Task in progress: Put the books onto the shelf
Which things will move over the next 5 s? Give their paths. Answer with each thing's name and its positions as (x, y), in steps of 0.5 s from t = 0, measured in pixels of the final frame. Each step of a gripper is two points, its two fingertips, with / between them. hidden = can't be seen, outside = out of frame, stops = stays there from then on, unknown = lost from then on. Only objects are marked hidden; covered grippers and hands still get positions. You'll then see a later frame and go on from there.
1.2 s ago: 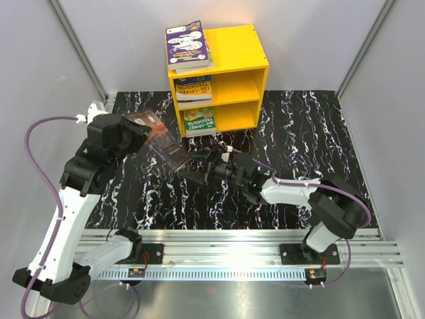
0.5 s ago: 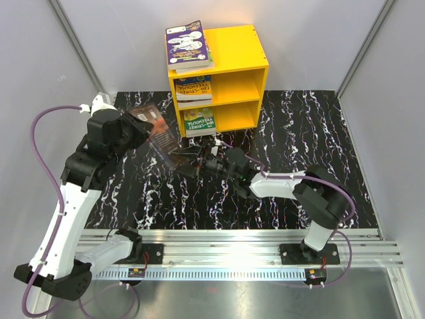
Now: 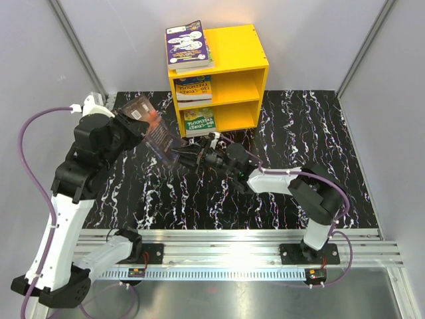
dark paperback with orange sunset cover: (153, 130) (159, 100) (156, 50) (180, 21) (195, 34) (191, 34) (190, 35) (192, 36) stops
robot's left gripper: (145, 125)/(147, 124) (153, 139)/(161, 133) (146, 149)/(160, 140) (143, 171)/(155, 160) (139, 185)/(152, 173) (139, 186)/(151, 174) (139, 186)/(151, 174) (139, 186)/(152, 174) (136, 181)/(154, 167) (128, 177)/(152, 173) (126, 173)/(149, 169)
robot's right gripper: (172, 151)/(172, 154) (181, 107)/(181, 111) (181, 70)/(181, 74) (196, 36)/(197, 39) (199, 49)/(202, 52) (188, 54)/(191, 57) (194, 46)/(202, 56) (191, 47)/(207, 64) (184, 85)/(204, 95) (241, 150)/(259, 145) (290, 171)/(310, 168)

